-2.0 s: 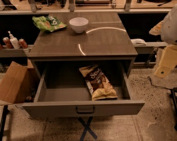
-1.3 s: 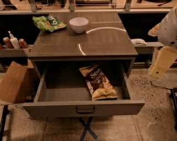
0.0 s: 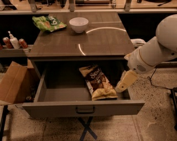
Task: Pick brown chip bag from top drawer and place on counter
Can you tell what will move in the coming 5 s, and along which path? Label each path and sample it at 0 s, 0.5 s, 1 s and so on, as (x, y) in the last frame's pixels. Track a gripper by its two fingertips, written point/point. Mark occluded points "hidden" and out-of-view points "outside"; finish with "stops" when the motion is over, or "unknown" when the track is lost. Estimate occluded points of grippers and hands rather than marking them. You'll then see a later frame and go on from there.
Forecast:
robot gripper: (117, 90)/(124, 57) (111, 88)/(122, 60) (104, 86)/(117, 62) (98, 86)/(114, 65) (97, 89)/(113, 70) (98, 89)/(113, 71) (98, 90)/(114, 73) (95, 87)/(111, 71) (91, 85)/(106, 69) (92, 84)/(104, 73) (97, 83)/(105, 77)

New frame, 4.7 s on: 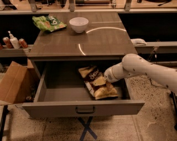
brown chip bag: (98, 83) (102, 85) (107, 83) (113, 79) (116, 74) (119, 67) (122, 54) (121, 40) (121, 39) (120, 25) (115, 17)
robot gripper: (93, 83)/(103, 74) (99, 83)/(106, 78) (107, 82)/(111, 78) (114, 78)/(118, 74) (117, 74)/(121, 71) (119, 67)/(124, 64) (123, 54)/(128, 50) (123, 41)/(128, 36) (123, 40)/(128, 35) (121, 27)/(126, 22) (116, 19)/(120, 15)

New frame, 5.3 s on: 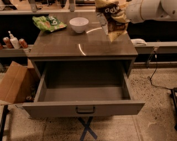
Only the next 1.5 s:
brown chip bag: (111, 15) (108, 17) (102, 24) (97, 29)
robot gripper: (111, 17)/(116, 12) (108, 18)/(112, 14) (103, 25)/(108, 12) (100, 30)/(105, 11)

